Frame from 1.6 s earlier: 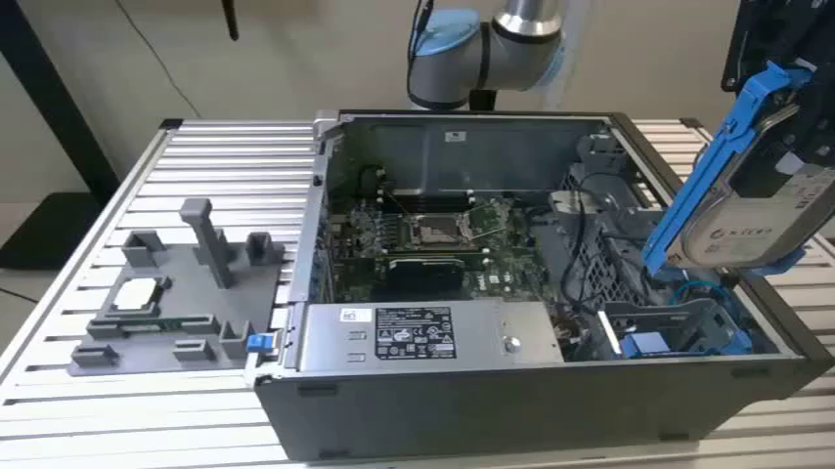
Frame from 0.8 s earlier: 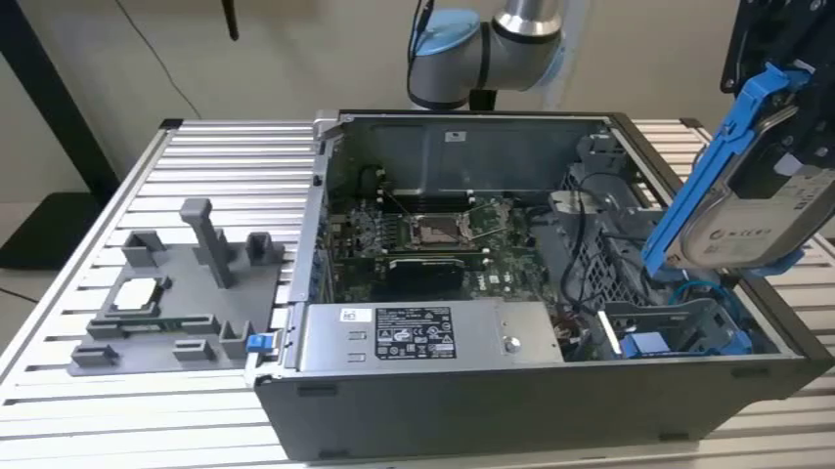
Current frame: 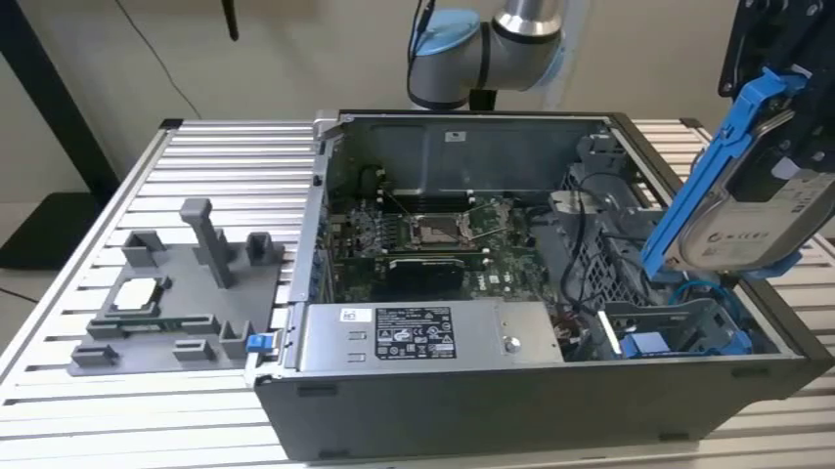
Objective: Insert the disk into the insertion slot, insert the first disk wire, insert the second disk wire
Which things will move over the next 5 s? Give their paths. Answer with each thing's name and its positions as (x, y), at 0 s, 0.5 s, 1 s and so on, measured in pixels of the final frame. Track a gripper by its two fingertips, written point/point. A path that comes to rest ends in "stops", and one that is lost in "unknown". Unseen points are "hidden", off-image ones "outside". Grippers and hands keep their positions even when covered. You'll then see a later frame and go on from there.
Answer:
hard disk in blue caddy: (766, 182) (764, 185) (762, 188) (759, 191) (757, 195) (753, 199) (749, 203) (746, 208) (742, 212) (739, 217) (736, 222)
gripper: (736, 185)/(736, 185) (735, 187)/(735, 187) (733, 190)/(733, 190) (730, 194)/(730, 194) (728, 198)/(728, 198) (725, 201)/(725, 201) (722, 206)/(722, 206) (718, 212)/(718, 212) (714, 217)/(714, 217) (711, 221)/(711, 221) (708, 226)/(708, 226)

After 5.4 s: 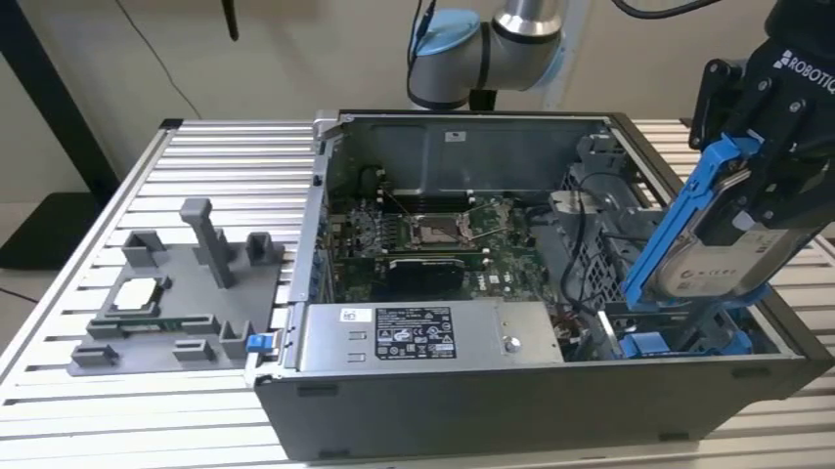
hard disk in blue caddy: (733, 225) (731, 229) (728, 233) (725, 237) (722, 241) (719, 245) (717, 247) (715, 248) stops
gripper: (706, 229)/(706, 229) (703, 233)/(703, 233) (700, 237)/(700, 237) (697, 241)/(697, 241) (695, 245)/(695, 245) (692, 249)/(692, 249) (691, 251)/(691, 251) (690, 252)/(690, 252) stops

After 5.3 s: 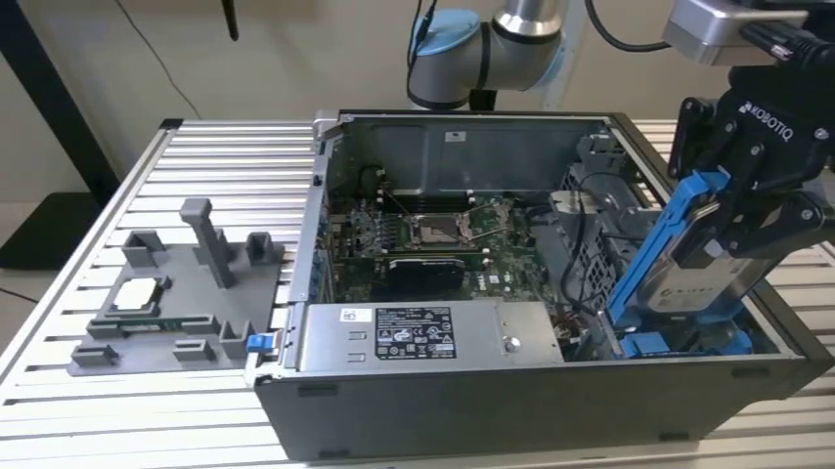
hard disk in blue caddy: (708, 251) (706, 255) (704, 259) (701, 264) (696, 270) (692, 277) (688, 283) (684, 288) (682, 290) (656, 336) (646, 354)
gripper: (683, 253)/(683, 253) (681, 256)/(681, 256) (680, 259)/(680, 259) (678, 264)/(678, 264) (675, 270)/(675, 270) (671, 275)/(671, 275) (667, 282)/(667, 282) (662, 289)/(662, 289) (660, 292)/(660, 292) (644, 245)/(695, 326) (646, 241)/(699, 322)

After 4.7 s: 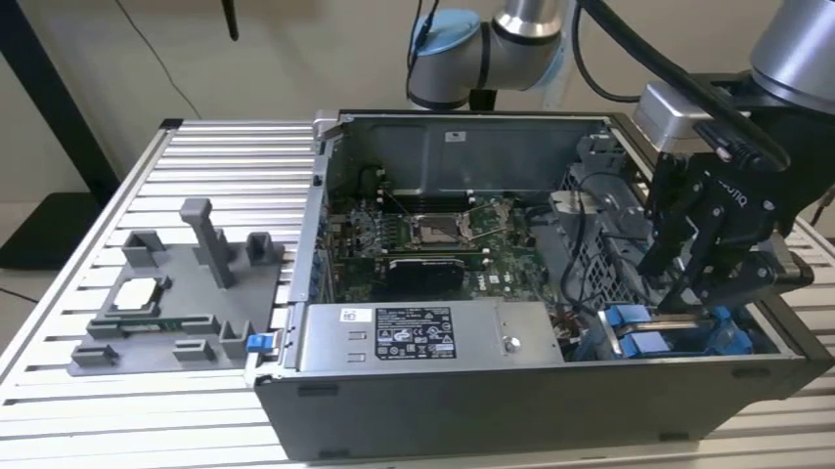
gripper: (644, 245)/(695, 326) (648, 236)/(702, 318) (650, 227)/(704, 307) (648, 217)/(701, 294) (651, 205)/(704, 280) (653, 200)/(706, 273) (652, 197)/(705, 269) (649, 203)/(703, 273) (646, 205)/(705, 275) (668, 249)/(668, 249) (668, 249)/(668, 249)

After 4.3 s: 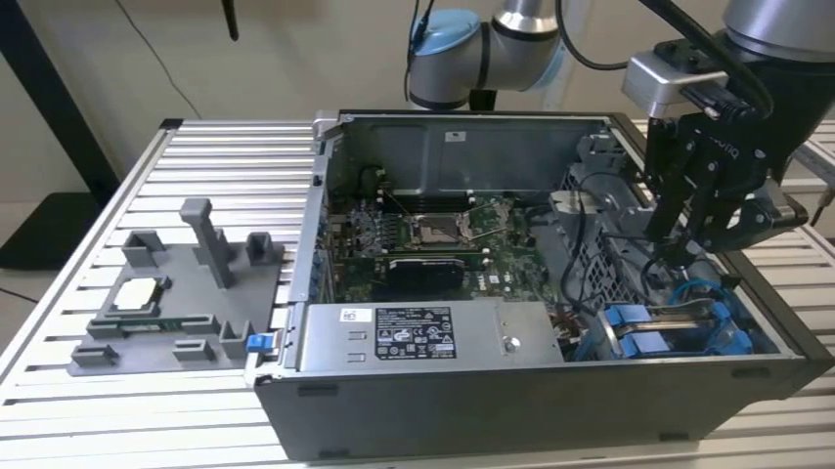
black disk wire: (635, 238) (635, 239) (635, 239) (634, 239) (634, 240) (633, 242) (632, 244) (630, 247) (628, 250) (626, 254) (625, 257)
gripper: (663, 240)/(675, 254) (668, 249)/(668, 249) (668, 249)/(668, 249) (668, 249)/(668, 249) (668, 249)/(668, 249) (668, 250)/(668, 250) (667, 254)/(667, 254) (666, 257)/(666, 257) (664, 260)/(664, 260) (662, 265)/(662, 265) (659, 270)/(659, 270)

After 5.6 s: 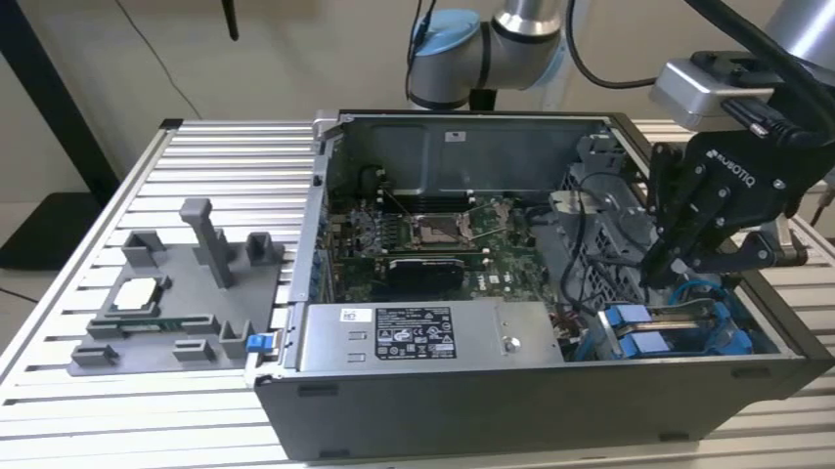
black disk wire: (622, 262) (622, 268) (623, 273) (627, 276) (631, 277) (634, 275) (637, 273) (641, 271) (641, 274) stops
gripper: (655, 276)/(655, 276) (652, 280)/(652, 280) (655, 288)/(655, 288) (665, 300)/(665, 300) (676, 304)/(676, 304) (686, 305)/(686, 305) (690, 305)/(690, 305) (690, 305)/(690, 305) (690, 307)/(690, 307) (698, 308)/(698, 308) (708, 309)/(708, 309)

